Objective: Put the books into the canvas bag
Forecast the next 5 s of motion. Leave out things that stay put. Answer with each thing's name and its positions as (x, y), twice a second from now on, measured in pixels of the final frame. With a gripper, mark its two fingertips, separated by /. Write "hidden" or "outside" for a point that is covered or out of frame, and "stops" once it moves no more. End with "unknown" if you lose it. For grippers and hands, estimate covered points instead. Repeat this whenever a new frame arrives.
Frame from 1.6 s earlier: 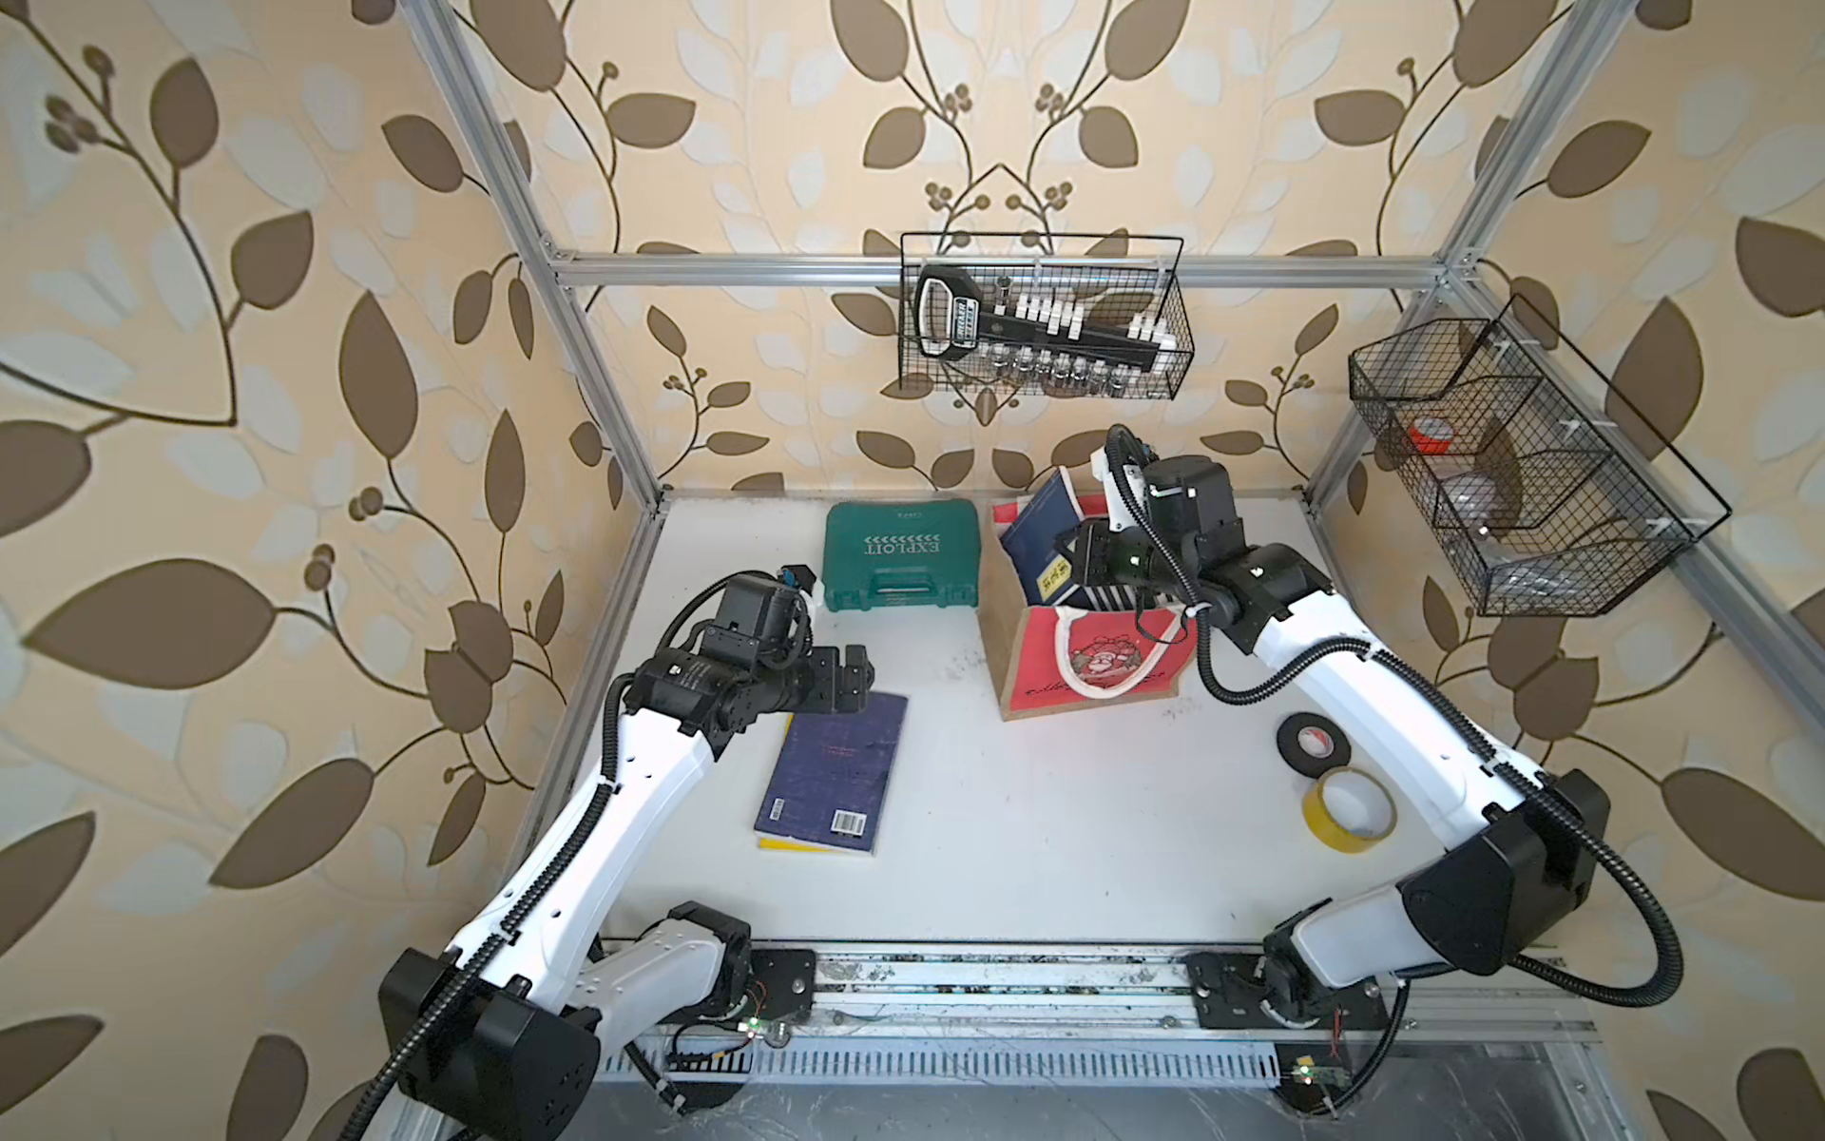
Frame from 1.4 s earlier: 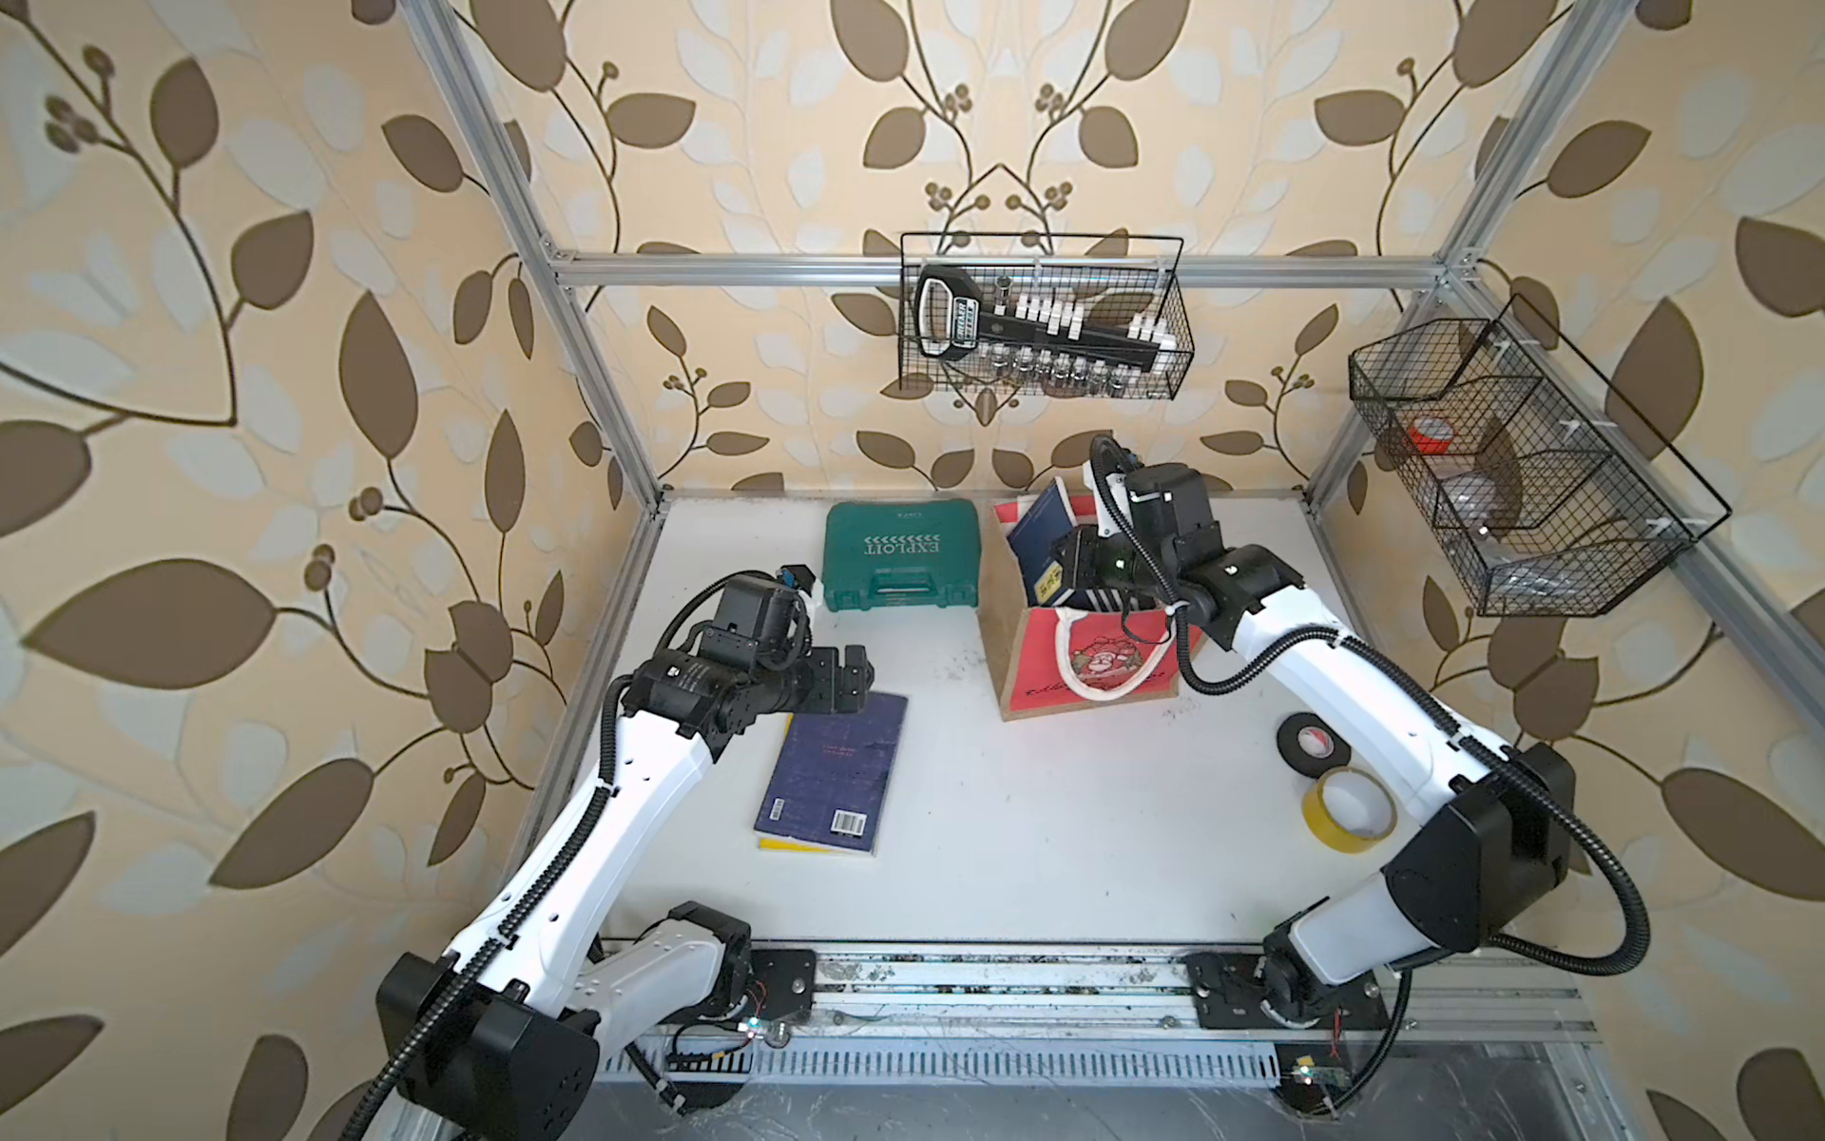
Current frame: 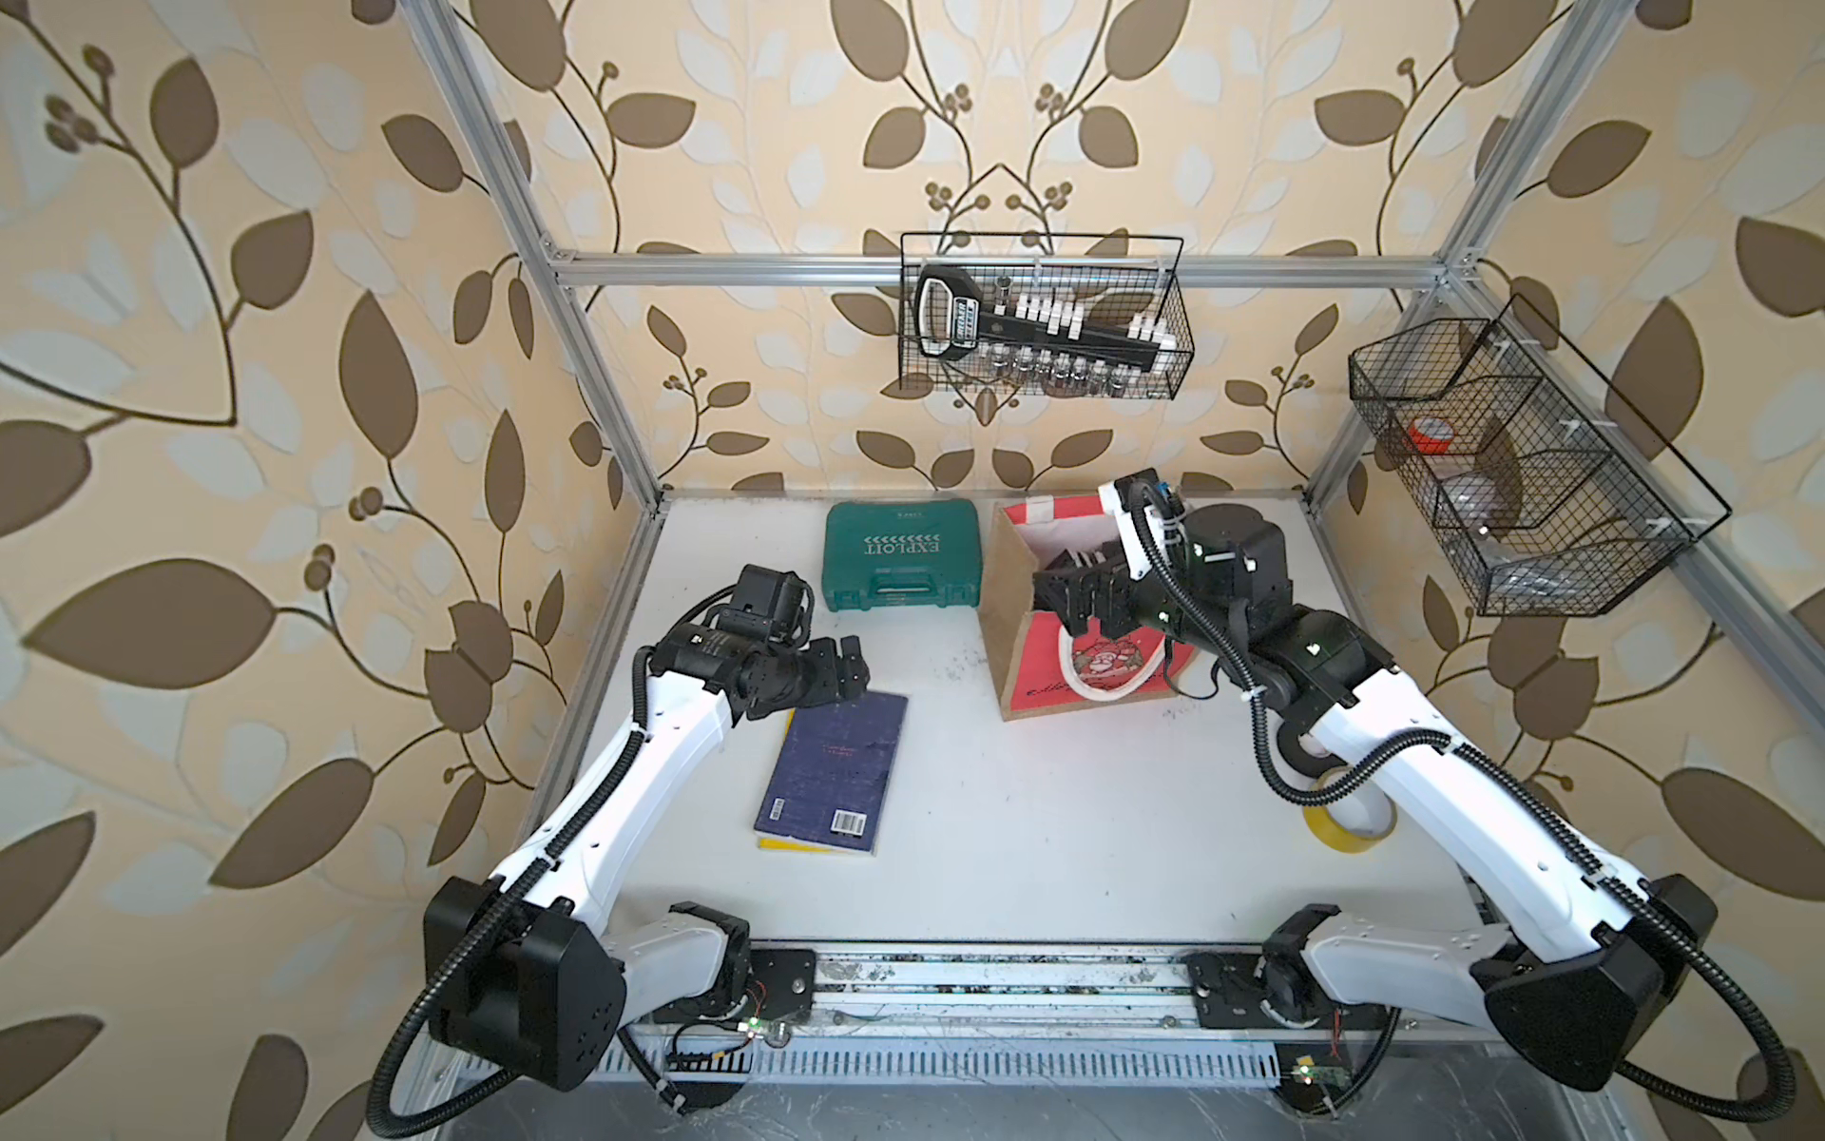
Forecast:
purple-blue book with barcode: (833, 767) (833, 767) (833, 767) (838, 766) (845, 761) (849, 753) (856, 744) (865, 702) (894, 661) (930, 629) (969, 608)
robot's left gripper: (793, 691)/(866, 676) (779, 741)/(841, 702) (769, 768)/(821, 717) (783, 766)/(831, 714) (793, 763)/(838, 711) (797, 760)/(840, 708) (806, 755)/(846, 702) (815, 695)/(853, 650) (849, 660)/(874, 629) (905, 667)/(925, 650) (914, 647)/(936, 631)
robot's right gripper: (1036, 579)/(1100, 552) (921, 733)/(968, 689) (882, 779)/(932, 749) (884, 752)/(931, 739) (876, 721)/(916, 718) (881, 715)/(899, 715) (880, 709)/(884, 709) (884, 659)/(889, 658) (925, 617)/(929, 616) (975, 591)/(976, 590) (1018, 567)/(1017, 566)

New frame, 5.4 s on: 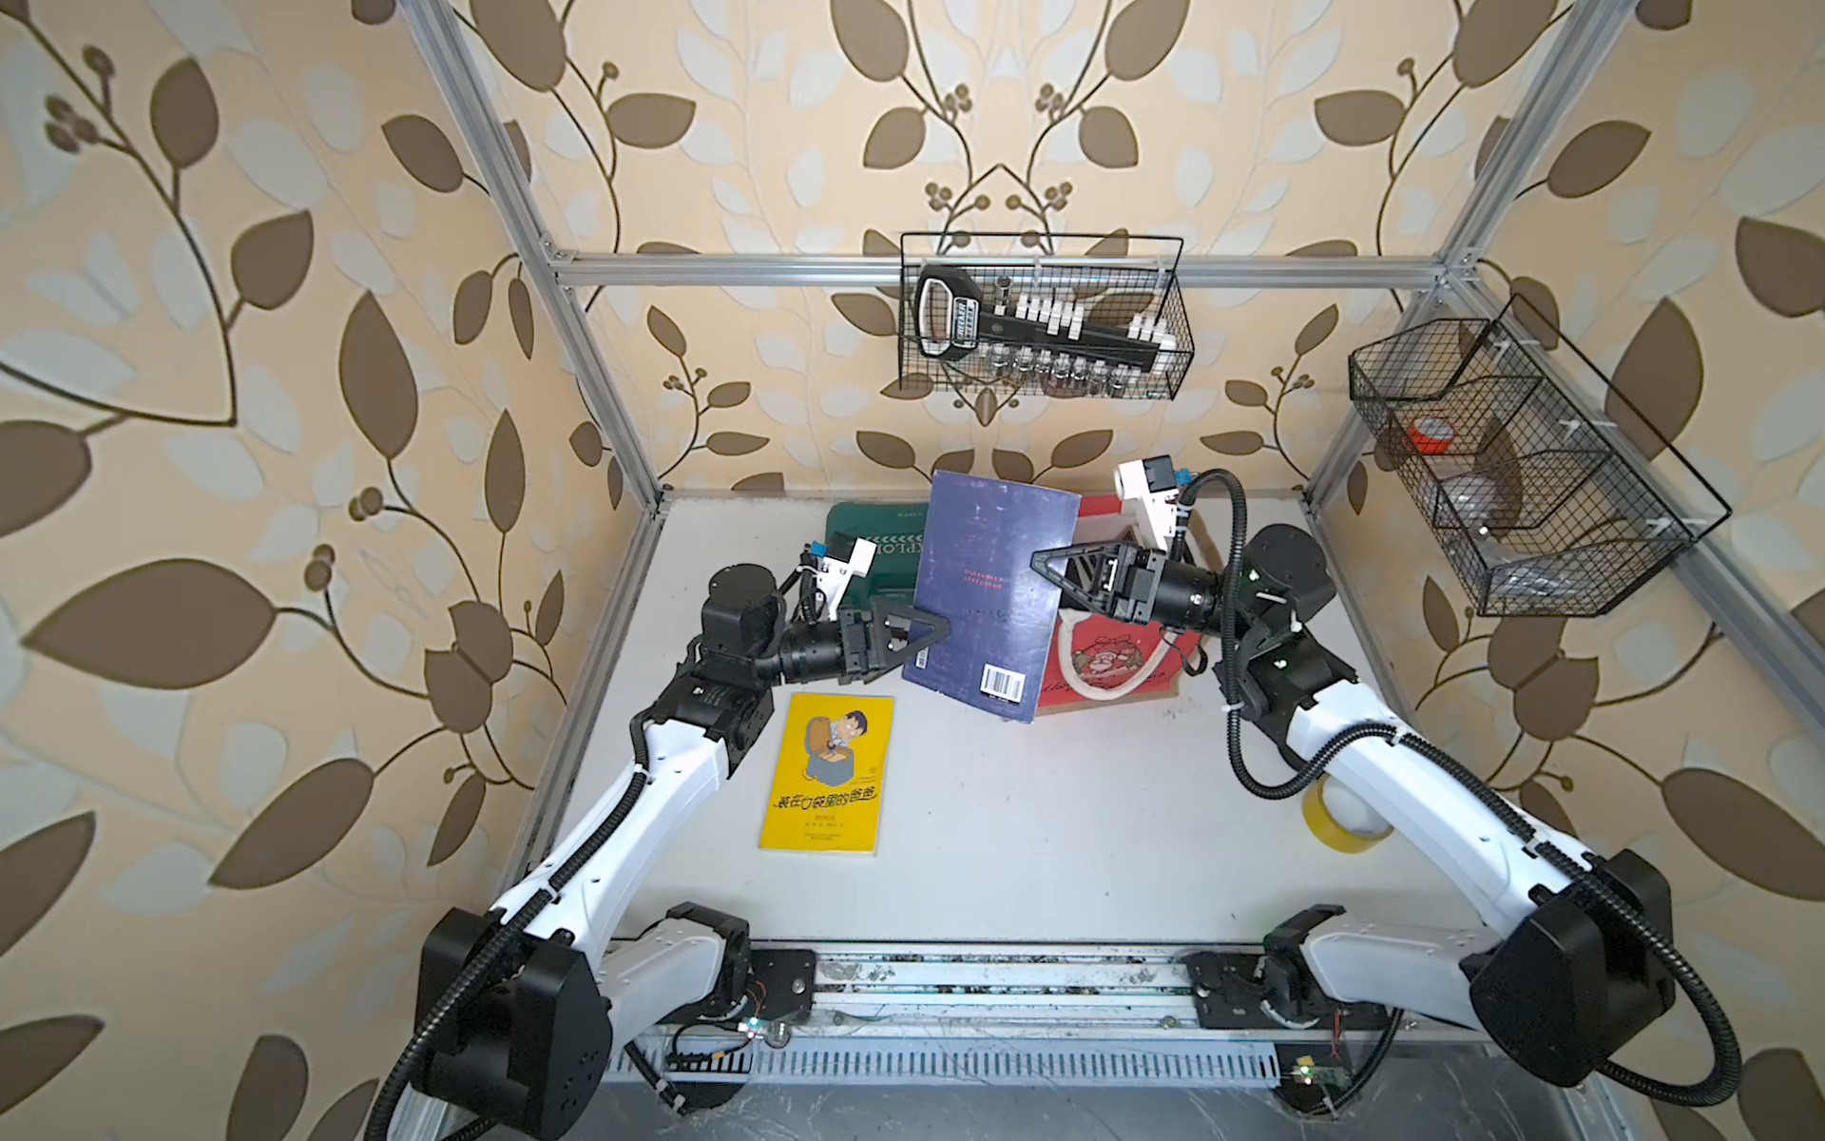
purple-blue book with barcode: (990, 596) (1001, 602) (1007, 608) (1016, 647) (1025, 686) (1031, 700) (1049, 641) (1101, 553) (1163, 485) (1109, 519) (1060, 539)
robot's left gripper: (929, 641)/(947, 626) (937, 652)/(946, 649) (939, 660)/(941, 660) (956, 705)/(958, 706) (953, 728)/(957, 729) (954, 729)/(957, 730) (937, 718)/(967, 725) (882, 698)/(936, 698) (864, 693)/(919, 682) stops
robot's right gripper: (1034, 558)/(1033, 558) (1052, 570)/(1053, 570) (1061, 580)/(1061, 579) (1070, 611)/(1064, 605) (1070, 672)/(1076, 668) (1089, 698)/(1097, 694) (1100, 668)/(1104, 666) (1119, 536)/(1123, 534) (1186, 511)/(1194, 511) (1148, 545)/(1157, 544) (1042, 571)/(1050, 569)

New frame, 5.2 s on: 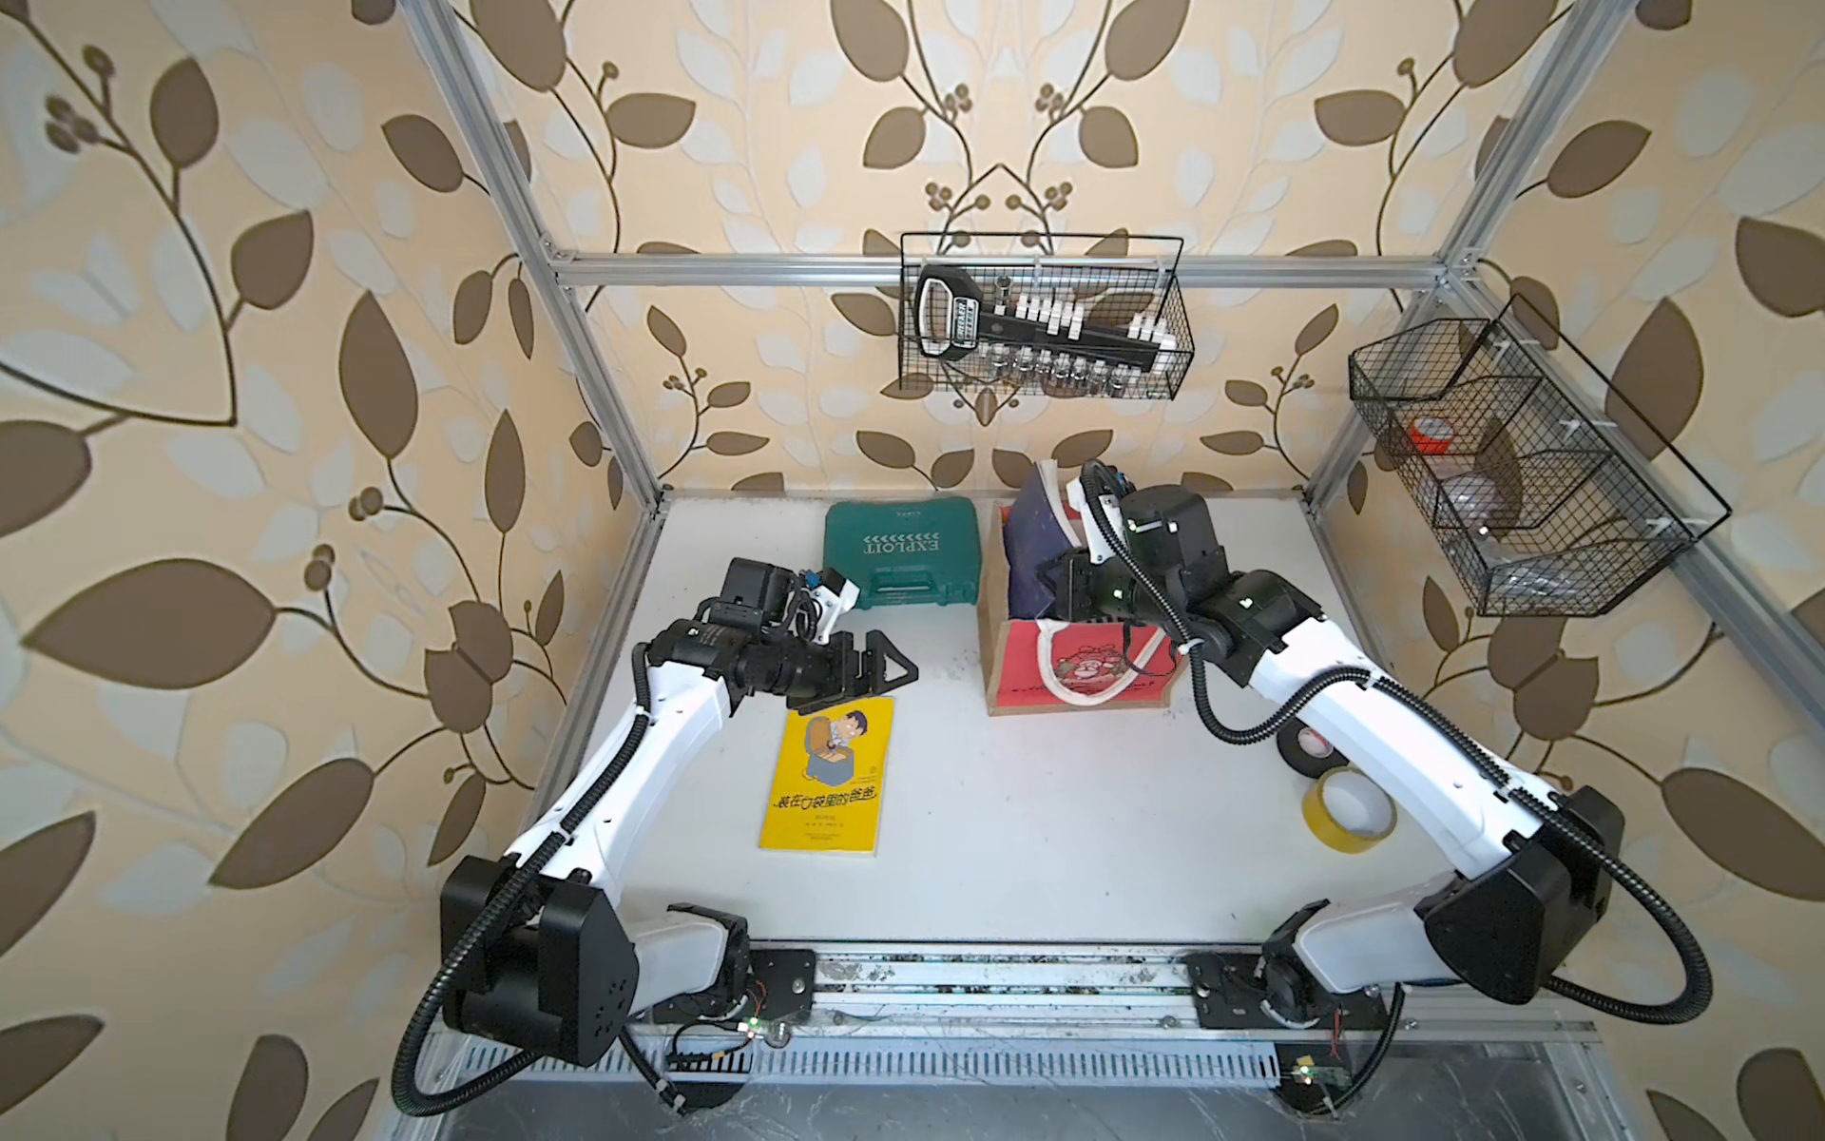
purple-blue book with barcode: (1046, 545) (1038, 562) (1037, 568) (1059, 582) stops
robot's left gripper: (862, 689)/(915, 673) (862, 689)/(915, 673) (859, 687)/(912, 670) (852, 684)/(904, 665) (799, 689)/(851, 650) (756, 763)/(802, 706) (746, 784)/(789, 725) (757, 780)/(797, 721) (768, 780)/(803, 720) (774, 777)/(807, 717) (792, 761)/(817, 704)
robot's right gripper: (1038, 572)/(1046, 571) (1027, 594)/(1048, 594) (1018, 579)/(1057, 579) (1041, 563)/(1087, 564) (965, 626)/(1020, 595) (877, 728)/(929, 692) (859, 773)/(914, 750) (843, 769)/(892, 751) (847, 759)/(875, 750) (859, 750)/(863, 749) (871, 731)/(874, 730)

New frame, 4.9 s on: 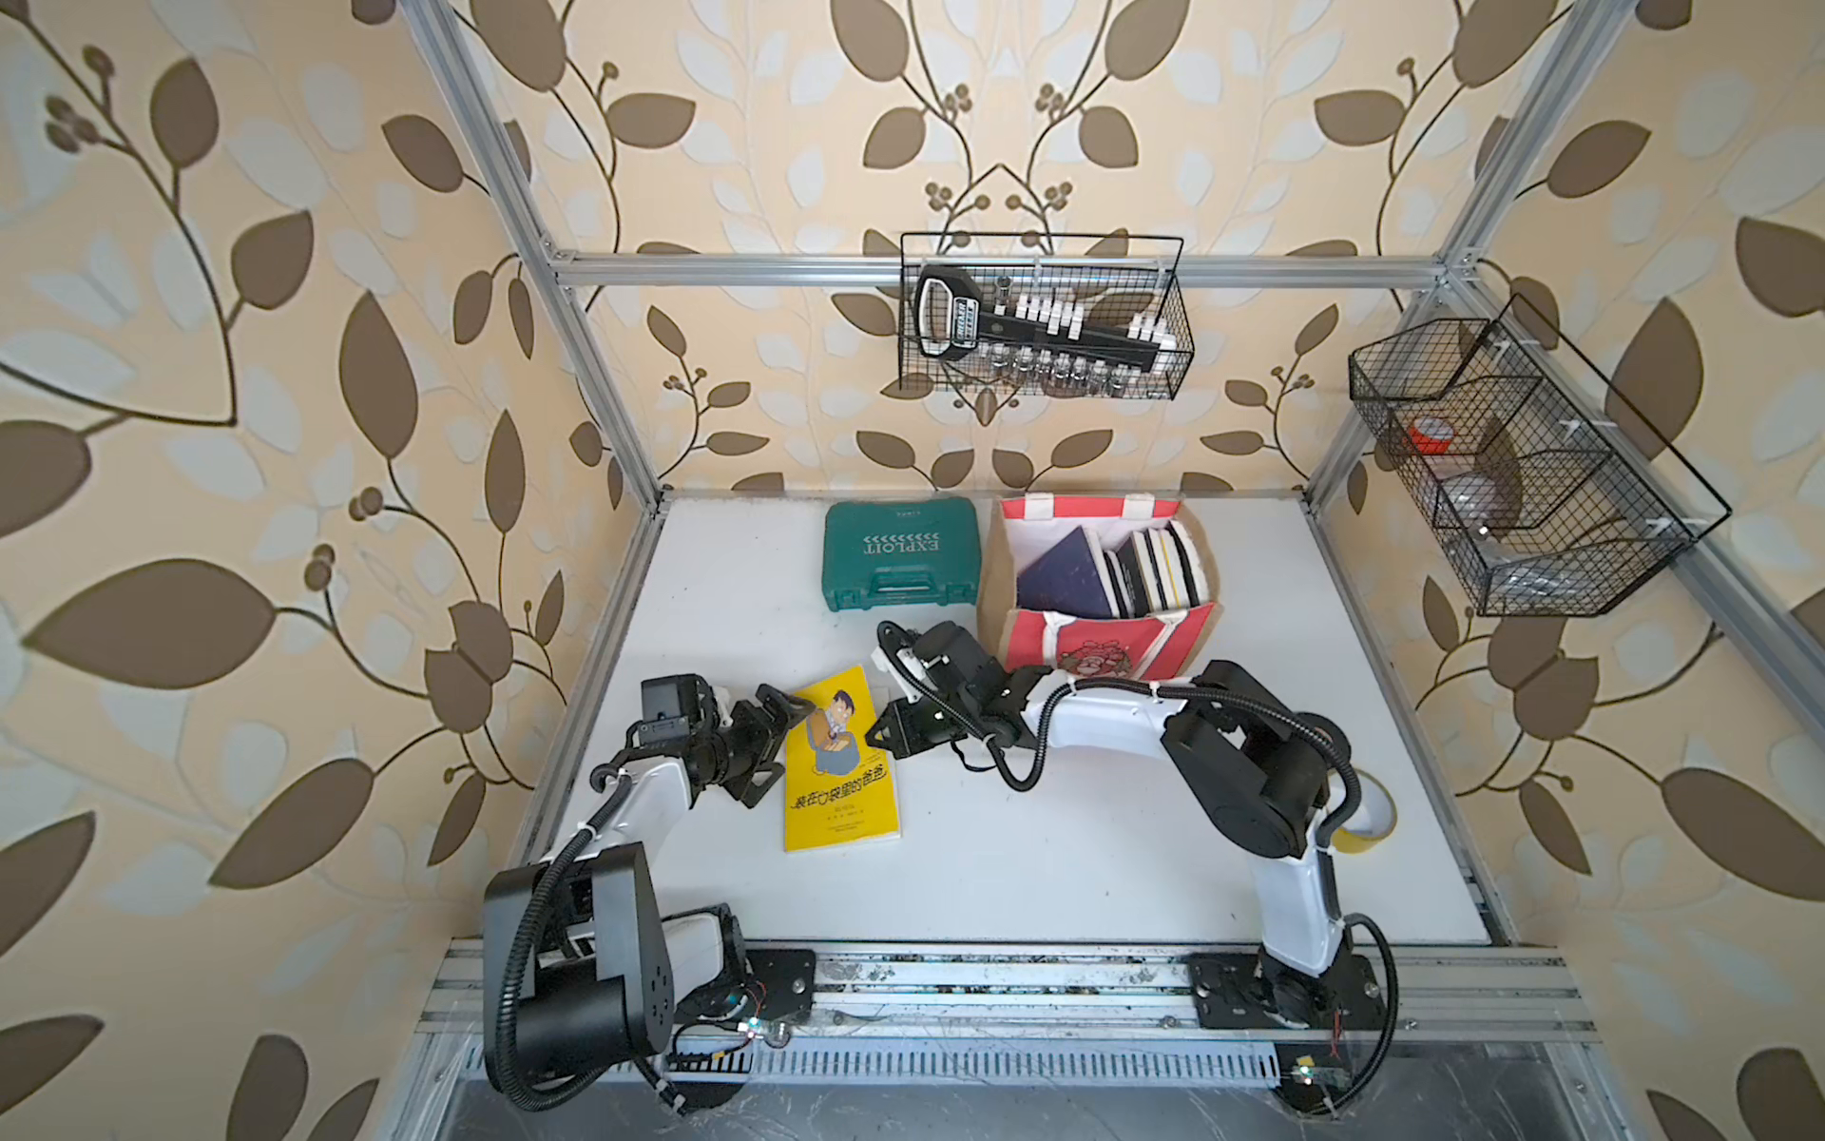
yellow book: (838, 759) (861, 719) (884, 679) (901, 648) (943, 656) (1007, 736) (1001, 750) (1001, 742) (1020, 696) (1053, 625) (1086, 553)
robot's left gripper: (784, 766)/(812, 707) (821, 736)/(839, 685) (857, 706)/(862, 690) (866, 654)/(868, 648) (898, 644)/(900, 642) (961, 704)/(962, 706) (960, 718)/(961, 721) (959, 718)/(962, 720) (926, 670)/(951, 682) (897, 641)/(926, 628) (893, 636)/(919, 619)
robot's right gripper: (868, 738)/(871, 737) (886, 692)/(888, 692) (909, 663)/(911, 663) (930, 646)/(945, 643) (1003, 615)/(1033, 595) (1090, 647)/(1084, 611) (1068, 710)/(1058, 679) (1065, 706)/(1065, 702) (1124, 602)/(1126, 600) (1215, 507)/(1221, 509) (1154, 535)/(1160, 536)

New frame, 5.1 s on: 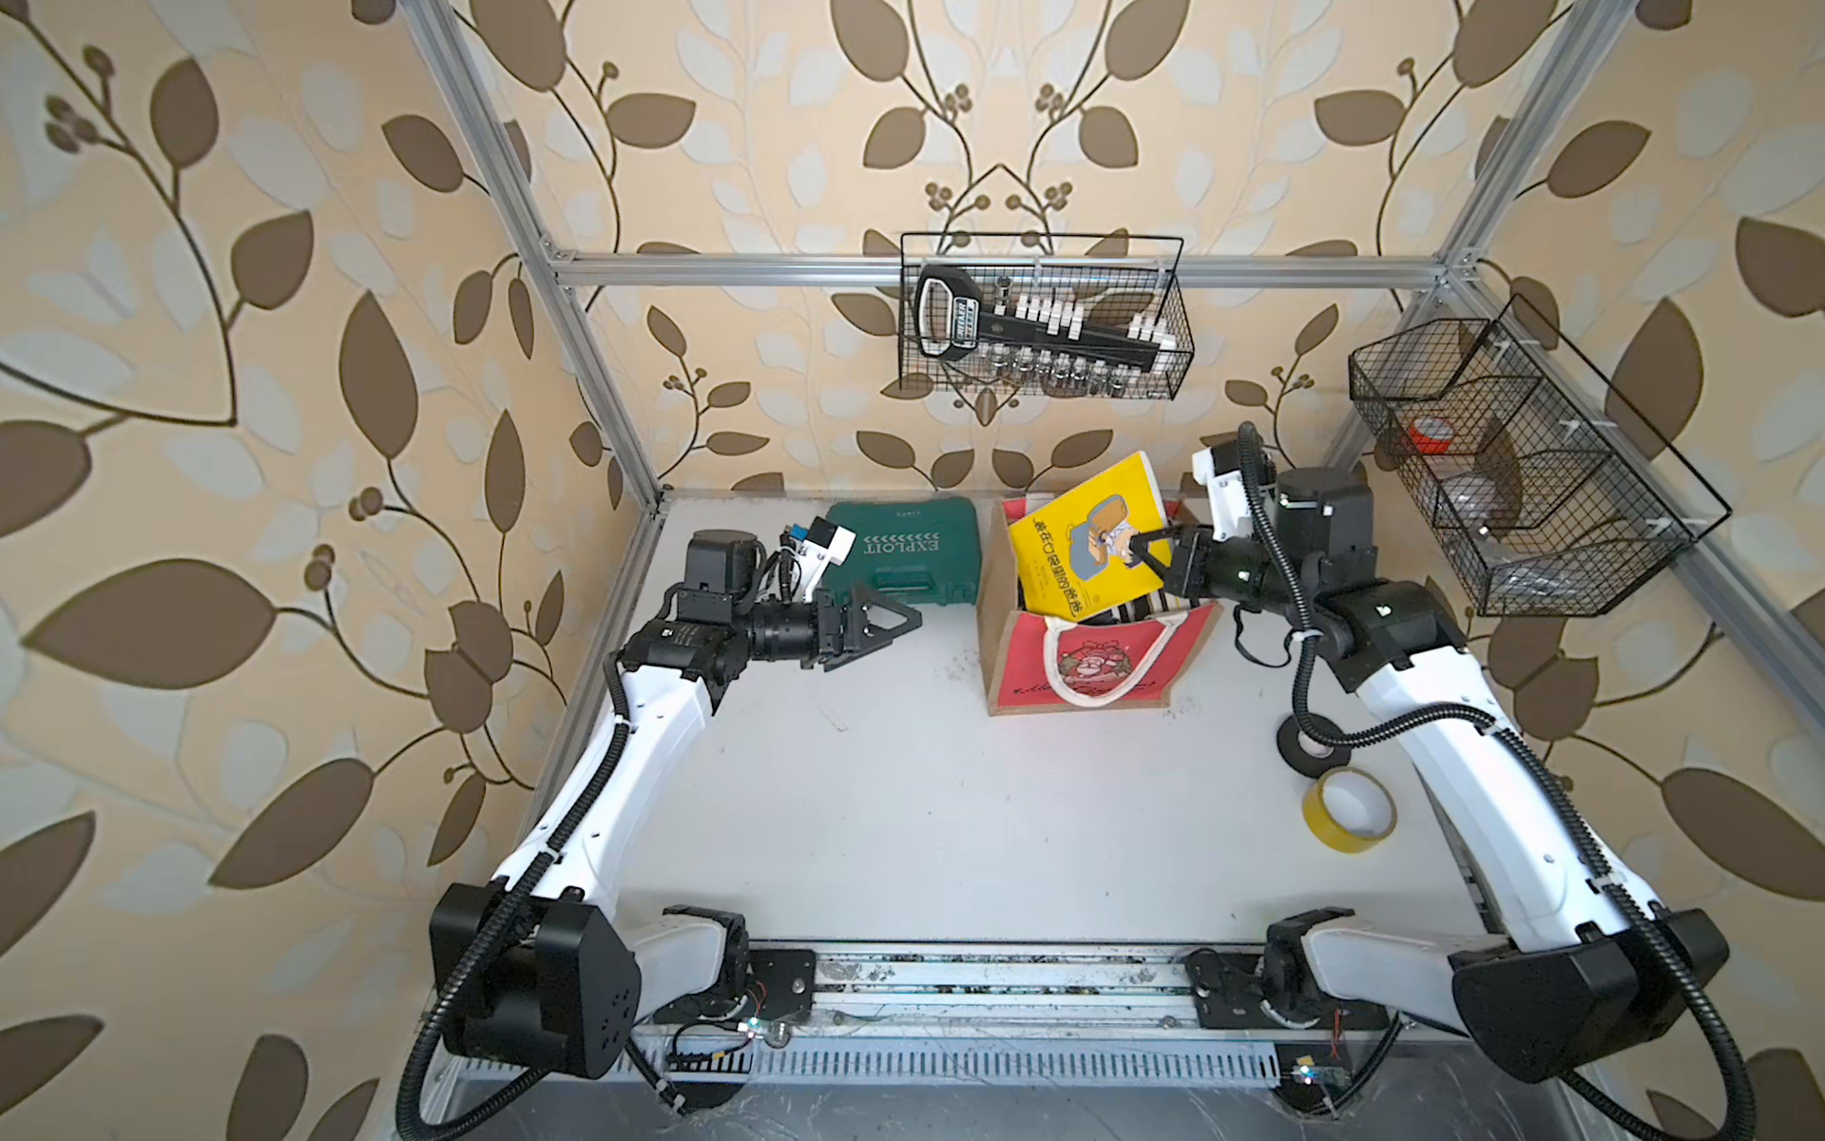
purple-blue book with barcode: (1064, 582) hidden hidden hidden hidden (1081, 579) (1081, 579) (1065, 581) (1046, 584) (1033, 595) (1025, 613)
yellow book: (1092, 539) (1062, 544) (1033, 549) (1030, 557) (1044, 574) (1046, 576) (1046, 576) (1032, 577) (1014, 579) (999, 591) (988, 611)
red canvas bag: (1092, 602) (1087, 601) (1083, 600) (1081, 596) (1084, 596) (1084, 596) (1084, 596) (1063, 601) (1037, 608) (1027, 620) (1027, 635)
robot's left gripper: (892, 636)/(919, 619) (892, 636)/(918, 618) (892, 635)/(918, 617) (892, 635)/(918, 617) (892, 634)/(918, 616) (891, 636)/(921, 614) (943, 580)/(983, 569) (958, 591)/(1004, 585) (946, 582)/(980, 580) (931, 570)/(934, 570) (909, 618)/(912, 618)
robot's right gripper: (1134, 542)/(1141, 543) (1031, 575)/(1039, 574) (996, 583)/(1004, 583) (1024, 583)/(1043, 585) (1065, 562)/(1109, 567) (1144, 546)/(1199, 556) (1184, 550)/(1227, 559) (1200, 563)/(1203, 564) (1119, 566)/(1122, 565) (1116, 573)/(1119, 573) (1118, 513)/(1121, 512)

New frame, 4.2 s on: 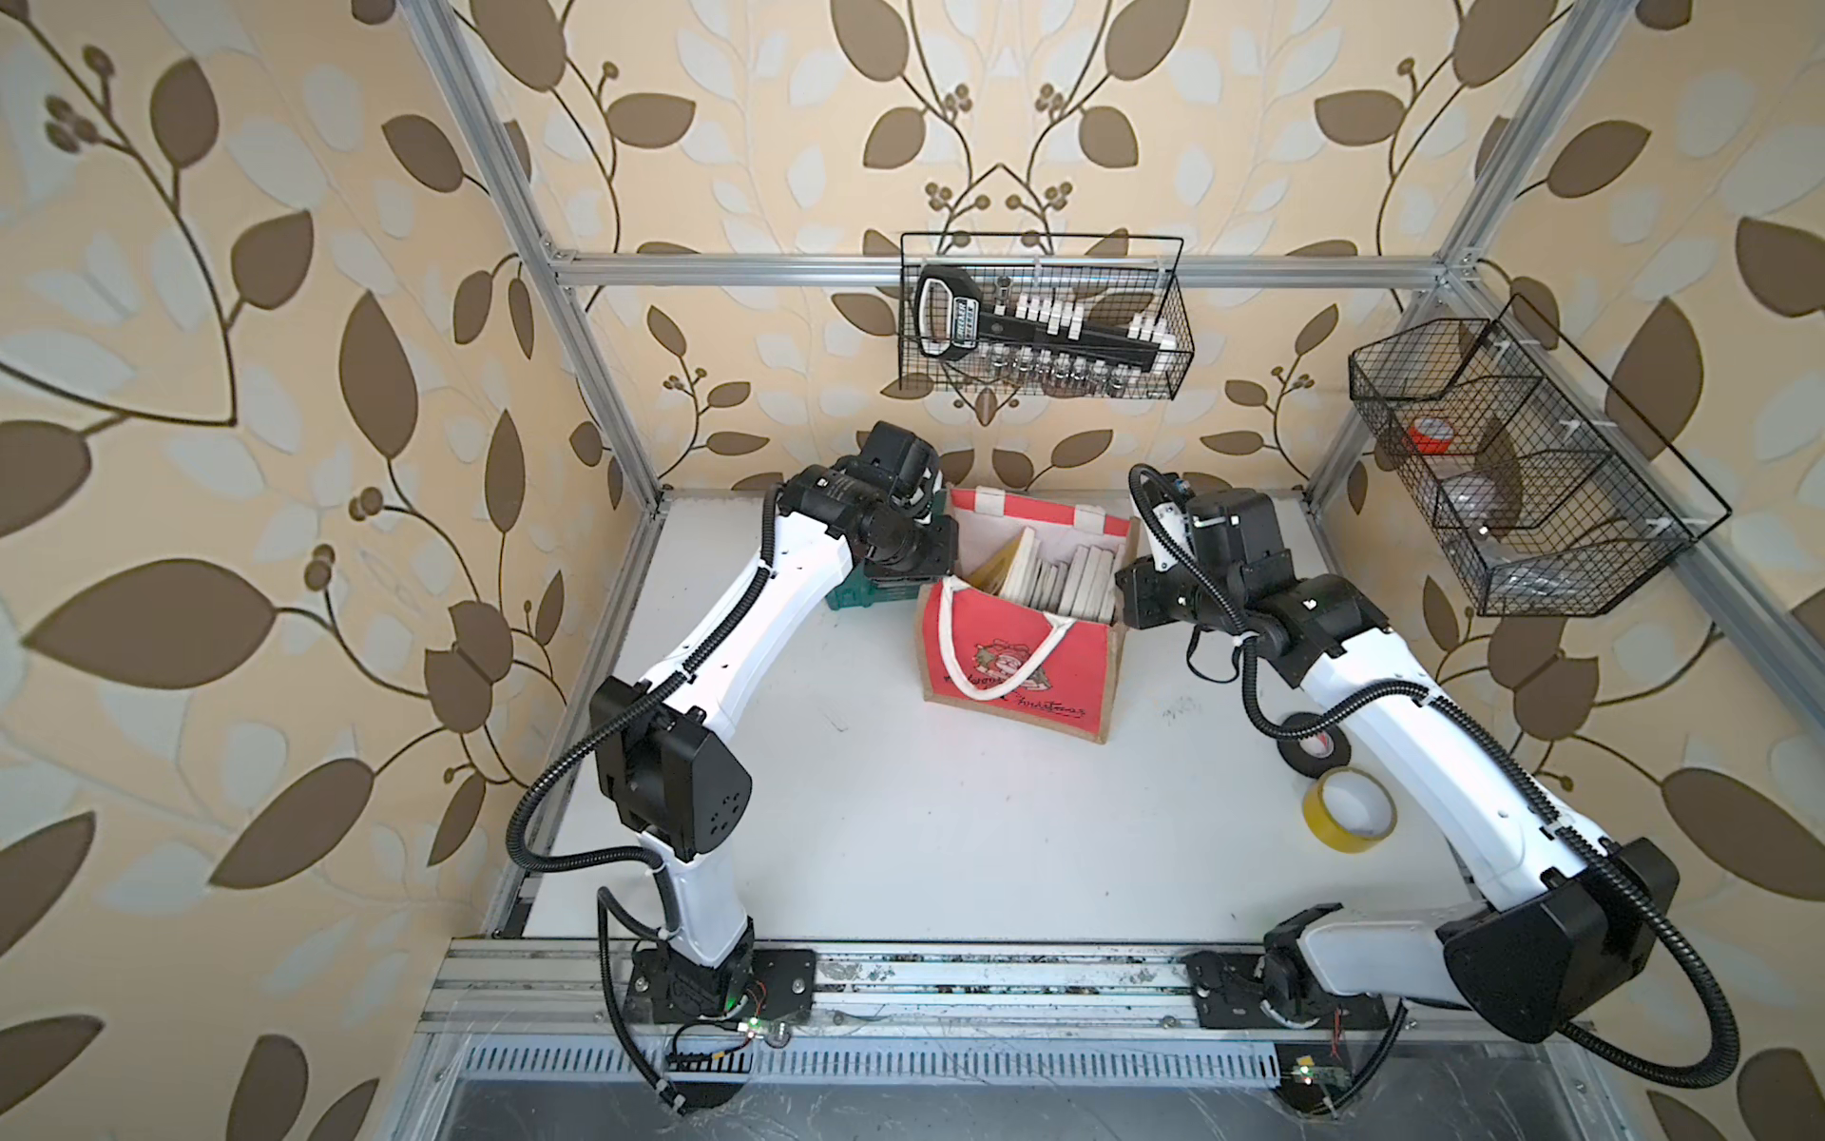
purple-blue book with barcode: (1038, 585) (1030, 603) (1021, 620) stops
yellow book: (1007, 579) (995, 599) (983, 619) stops
red canvas bag: (1027, 610) (1027, 626) (1027, 641) stops
robot's left gripper: (944, 568)/(946, 568) (914, 597)/(916, 597) (885, 617)/(936, 627) (757, 574)/(831, 553) (713, 622)/(786, 602) (711, 638)/(778, 616) (772, 640)/(838, 639) (777, 620)/(843, 625) (765, 633)/(833, 632) (721, 630)/(794, 617) (724, 668)/(792, 660)
robot's right gripper: (1116, 577)/(1119, 576) (1106, 545)/(1110, 544) (1127, 519)/(1162, 514) (1167, 579)/(1225, 585) (1170, 619)/(1241, 619) (1181, 638)/(1252, 641) (1198, 641)/(1272, 650) stops

